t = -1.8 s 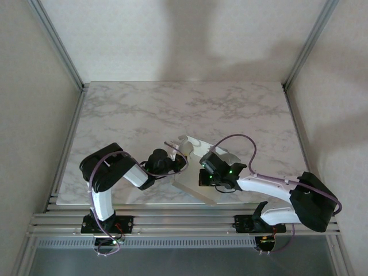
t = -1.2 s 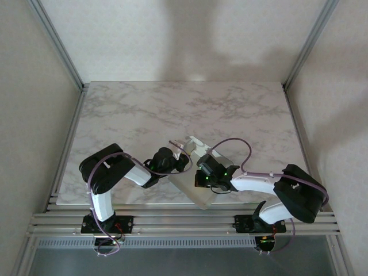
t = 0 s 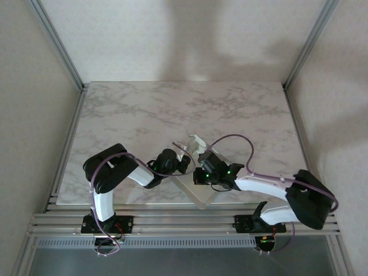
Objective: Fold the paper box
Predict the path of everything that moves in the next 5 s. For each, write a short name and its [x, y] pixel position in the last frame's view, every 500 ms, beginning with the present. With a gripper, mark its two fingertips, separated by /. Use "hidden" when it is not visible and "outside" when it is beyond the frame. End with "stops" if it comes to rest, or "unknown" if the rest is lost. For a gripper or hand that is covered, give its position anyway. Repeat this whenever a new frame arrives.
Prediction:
robot's left gripper: [190, 156]/[190, 156] [190, 156]/[191, 156] [190, 156]/[191, 156] [190, 156]/[191, 156] [191, 156]/[191, 156] [191, 156]/[191, 157] [191, 156]/[192, 157] [191, 156]/[192, 157] [191, 156]/[192, 157] [192, 157]/[192, 157] [192, 163]/[194, 165]
robot's right gripper: [195, 177]/[195, 177] [199, 152]/[200, 152] [195, 125]/[200, 125] [191, 128]/[199, 127] [193, 136]/[198, 135] [197, 137]/[200, 136] [193, 126]/[198, 126] [191, 134]/[196, 133] [194, 137]/[198, 136] [197, 139]/[200, 138] [199, 137]/[203, 136]

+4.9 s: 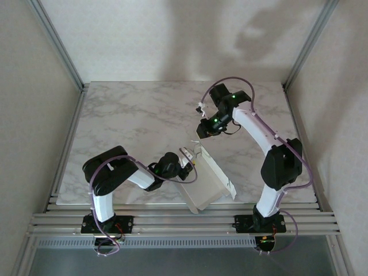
white paper box: [203, 179] [209, 176] [213, 174] stops
robot's left gripper: [192, 161]/[194, 163] [193, 164]/[194, 165] [195, 150]/[200, 154] [201, 138]/[205, 141] [203, 147]/[207, 148] [213, 163]/[216, 163] [212, 167]/[215, 167] stops
robot's right gripper: [199, 138]/[202, 137] [199, 132]/[205, 130] [219, 140]/[226, 141] [227, 149]/[233, 152] [227, 127]/[232, 130] [222, 128]/[222, 128] [220, 132]/[220, 132] [224, 134]/[224, 134] [228, 139]/[228, 139] [229, 142]/[229, 142] [231, 147]/[231, 147]

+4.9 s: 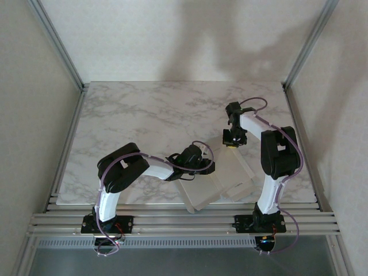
robot's left gripper: [212, 167]/[215, 167] [212, 167]/[215, 167] [213, 167]/[215, 167] [213, 167]/[215, 167] [213, 167]/[215, 167] [212, 164]/[216, 165] [210, 134]/[217, 135] [214, 133]/[220, 137] [214, 134]/[219, 138] [218, 138]/[221, 140] [220, 140]/[221, 140]
robot's right gripper: [230, 147]/[230, 147] [233, 146]/[233, 146] [233, 146]/[233, 146] [231, 142]/[231, 142] [231, 143]/[231, 143] [230, 142]/[230, 143] [229, 164]/[230, 164] [224, 176]/[225, 176] stops

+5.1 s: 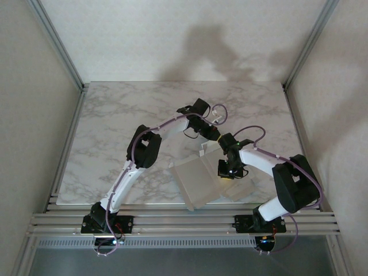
white paper box: [213, 174] [211, 165] [208, 156] [205, 150] [203, 150] [201, 152] [201, 154] [204, 158] stops
robot's left gripper: [221, 140]/[221, 140] [214, 123]/[215, 123] [197, 115]/[198, 115] [189, 122]/[189, 122] [185, 120]/[186, 121] [186, 110]/[191, 113] [180, 114]/[187, 115] [177, 118]/[183, 119] [180, 125]/[185, 125] [186, 128]/[189, 128] [187, 129]/[187, 129]
robot's right gripper: [224, 177]/[224, 177] [216, 167]/[216, 167] [206, 181]/[206, 181] [200, 178]/[200, 178] [197, 177]/[197, 177] [195, 178]/[195, 178] [197, 181]/[197, 181] [204, 187]/[204, 187] stops

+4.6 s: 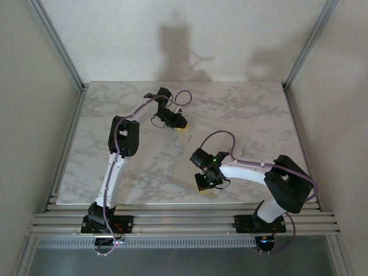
white paper box: [205, 160] [204, 159] [203, 159] [202, 159] [201, 160] [197, 164] [194, 166] [193, 170] stops
robot's left gripper: [186, 129]/[188, 129] [185, 128]/[186, 128] [184, 129]/[184, 129] [183, 132]/[183, 132] [179, 136]/[180, 136] [175, 141]/[176, 141] [172, 143]/[172, 144] [171, 148]/[172, 148] [169, 150]/[170, 150] [168, 153]/[168, 153] [167, 153]/[168, 153]
robot's right gripper: [204, 187]/[204, 187] [204, 188]/[204, 188] [204, 188]/[204, 188] [203, 188]/[203, 188] [203, 188]/[203, 188] [200, 189]/[200, 189] [195, 191]/[195, 191] [193, 192]/[193, 192] [192, 191]/[192, 191] [191, 191]/[191, 191] [189, 189]/[189, 189]

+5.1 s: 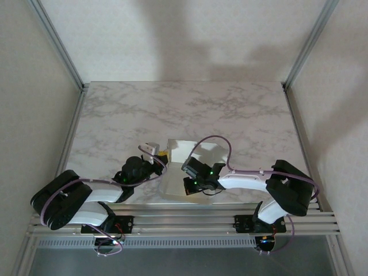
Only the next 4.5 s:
robot's left gripper: [167, 153]/[168, 154] [168, 154]/[168, 154] [172, 149]/[173, 149] [167, 153]/[169, 154] [171, 153]/[171, 154] [174, 151]/[175, 151] [178, 150]/[178, 150] stops
robot's right gripper: [187, 188]/[187, 188] [186, 194]/[186, 194] [177, 191]/[177, 191] [178, 189]/[178, 189] [178, 188]/[178, 188] [179, 187]/[179, 187] [182, 178]/[182, 178] [195, 146]/[196, 146] [185, 131]/[191, 131] [183, 136]/[190, 135]

